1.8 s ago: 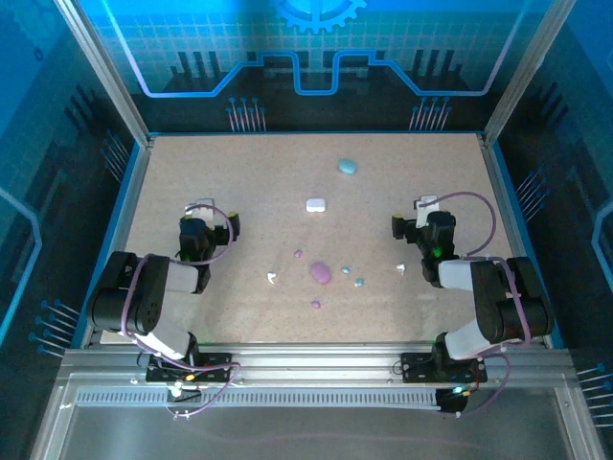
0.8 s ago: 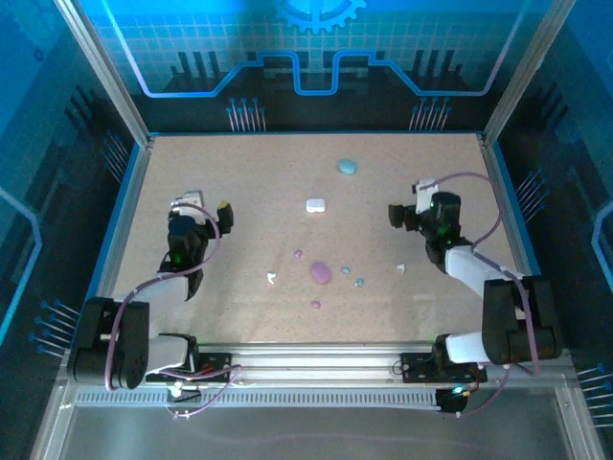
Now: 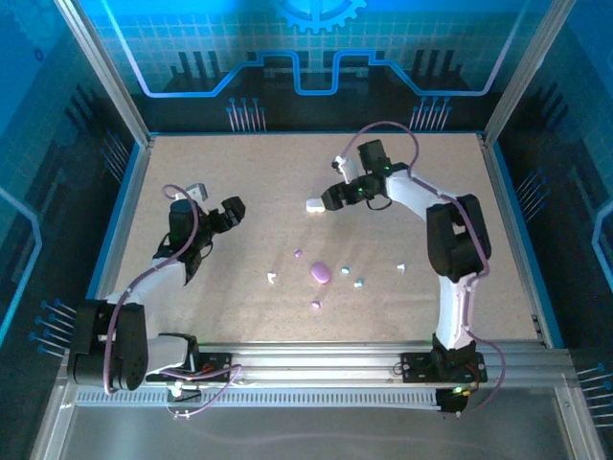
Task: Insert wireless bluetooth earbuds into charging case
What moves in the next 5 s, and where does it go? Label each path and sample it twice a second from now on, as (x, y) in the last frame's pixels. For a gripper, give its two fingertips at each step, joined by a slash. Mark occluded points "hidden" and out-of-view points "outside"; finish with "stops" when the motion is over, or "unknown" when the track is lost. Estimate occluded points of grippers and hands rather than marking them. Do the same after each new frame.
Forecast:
white earbud charging case: (315, 205) (315, 205) (315, 207) hidden hidden hidden hidden (331, 213) stops
robot's left gripper: (210, 210)/(237, 200) (218, 215)/(243, 204) (219, 214)/(244, 204) (220, 214)/(245, 204) (221, 215)/(246, 204) (268, 197)/(288, 195) (307, 206)/(320, 212) (313, 212)/(324, 218) (323, 212)/(331, 216) (328, 213)/(331, 215) (328, 211)/(331, 213)
robot's right gripper: (323, 200)/(338, 193) (304, 199)/(318, 194) (303, 209)/(316, 203) (306, 217)/(318, 207) (311, 220)/(320, 211) (326, 215)/(334, 203) (330, 215)/(337, 201) (328, 217)/(335, 203) (324, 220)/(330, 205) stops

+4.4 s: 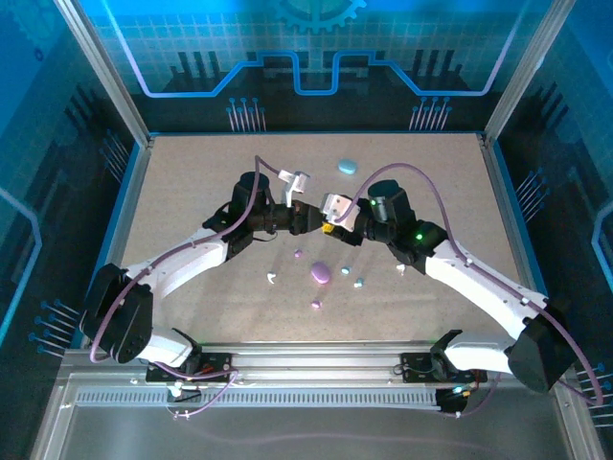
white earbud charging case: (329, 212) (329, 211) (328, 210) (327, 210) (326, 210) (324, 211) (321, 210) (318, 207) (316, 204) (313, 203) (311, 204)
robot's left gripper: (328, 213)/(331, 215) (328, 211)/(331, 213) (329, 211)/(331, 213) (328, 210)/(332, 214) (328, 214)/(332, 218) (329, 216)/(331, 218) (321, 213)/(323, 219) (322, 205)/(324, 211) (320, 203)/(322, 209) (320, 205)/(322, 212) (314, 206)/(317, 212)
robot's right gripper: (323, 220)/(329, 205) (323, 221)/(332, 201) (326, 222)/(335, 203) (327, 219)/(334, 203) (328, 220)/(335, 205) (327, 223)/(335, 204) (346, 204)/(360, 190) (332, 210)/(342, 202) (324, 205)/(334, 199) (323, 193)/(334, 187) (372, 180)/(392, 176)

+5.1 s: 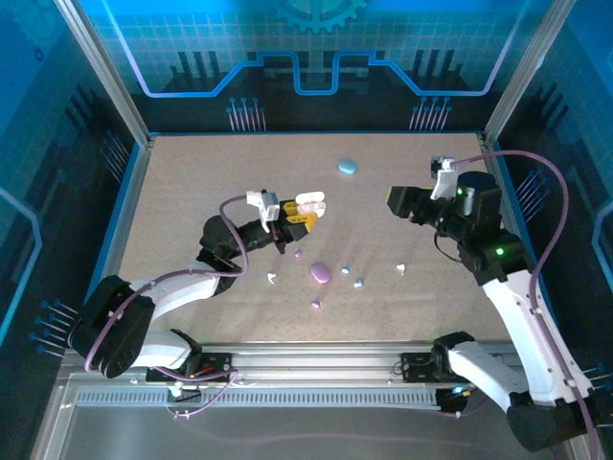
robot's right gripper: (388, 186)/(407, 187) (401, 244)/(418, 249) (395, 260)/(411, 263) (393, 266)/(407, 268) (393, 263)/(405, 265) (393, 263)/(402, 265) (392, 263)/(402, 265) (391, 263)/(401, 265) (391, 255)/(405, 257) (390, 264)/(403, 265) (390, 266)/(402, 267)

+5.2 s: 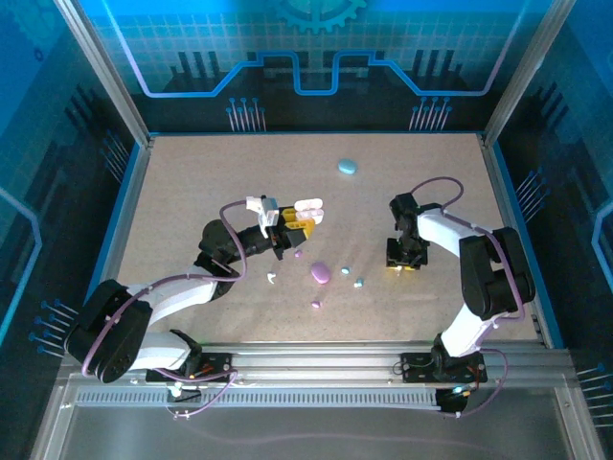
white earbud: (398, 269) (400, 269) (399, 266) (394, 252) hidden hidden hidden hidden hidden hidden (315, 210)
robot's right gripper: (392, 264)/(403, 266) (392, 264)/(403, 265) (393, 264)/(402, 266) (387, 244)/(396, 245) (354, 194)/(363, 192) (324, 197)/(333, 193) (320, 199)/(329, 195) (317, 205)/(326, 200) (310, 210)/(331, 199) (325, 196)/(341, 192) (321, 203)/(335, 200)

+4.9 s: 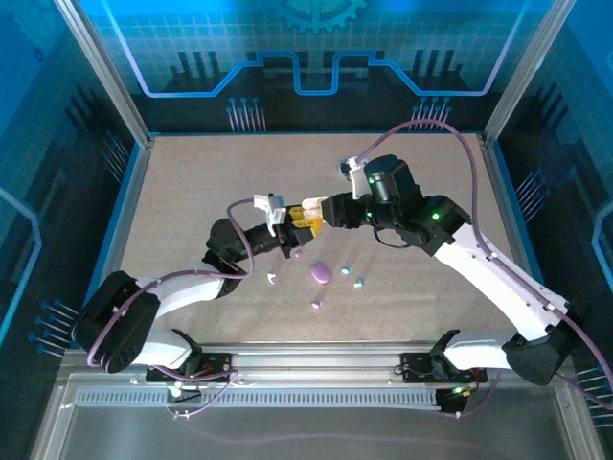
white earbud charging case: (316, 210) (285, 198) (254, 187) (228, 177) (223, 176) stops
white earbud: (321, 213) (291, 200) (261, 188) (235, 178) (230, 177) stops
white earbud: (271, 277) (271, 277) (271, 277) (271, 277) (271, 277) (271, 277) (271, 278) hidden hidden hidden (286, 280)
robot's left gripper: (320, 211)/(322, 217) (313, 212)/(316, 218) (268, 191)/(272, 195) (228, 178)/(234, 181) (223, 178)/(229, 180) stops
robot's right gripper: (321, 203)/(335, 200) (336, 186)/(354, 184) (337, 204)/(353, 207) (283, 261)/(298, 259) (260, 271)/(275, 268) (261, 276)/(274, 272) (264, 276)/(274, 273) (278, 279)/(288, 276) (273, 279)/(287, 271) stops

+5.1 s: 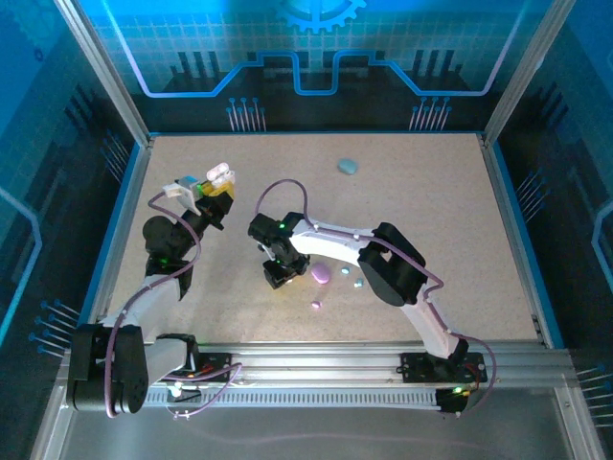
white earbud charging case: (220, 175) (220, 175) (220, 175) (220, 175) (220, 175) (226, 178) (271, 190) (316, 202) (321, 203) hidden hidden
white earbud: (227, 176) (227, 176) (227, 176) (227, 176) (227, 176) (233, 178) (277, 191) hidden hidden hidden hidden
robot's left gripper: (223, 178)/(228, 180) (223, 178)/(228, 180) (223, 178)/(228, 180) (223, 178)/(228, 180) (223, 178)/(228, 180) (224, 179)/(230, 181) (272, 192)/(277, 196) (322, 207)/(327, 212) (324, 204)/(329, 208) stops
robot's right gripper: (274, 283)/(287, 276) (273, 280)/(286, 274) (270, 275)/(283, 266) (274, 280)/(285, 273) (276, 280)/(285, 273) (279, 271)/(287, 267) (321, 208)/(330, 208) (330, 193)/(338, 194) (315, 197)/(324, 198) (312, 192)/(321, 193) (307, 195)/(316, 195)

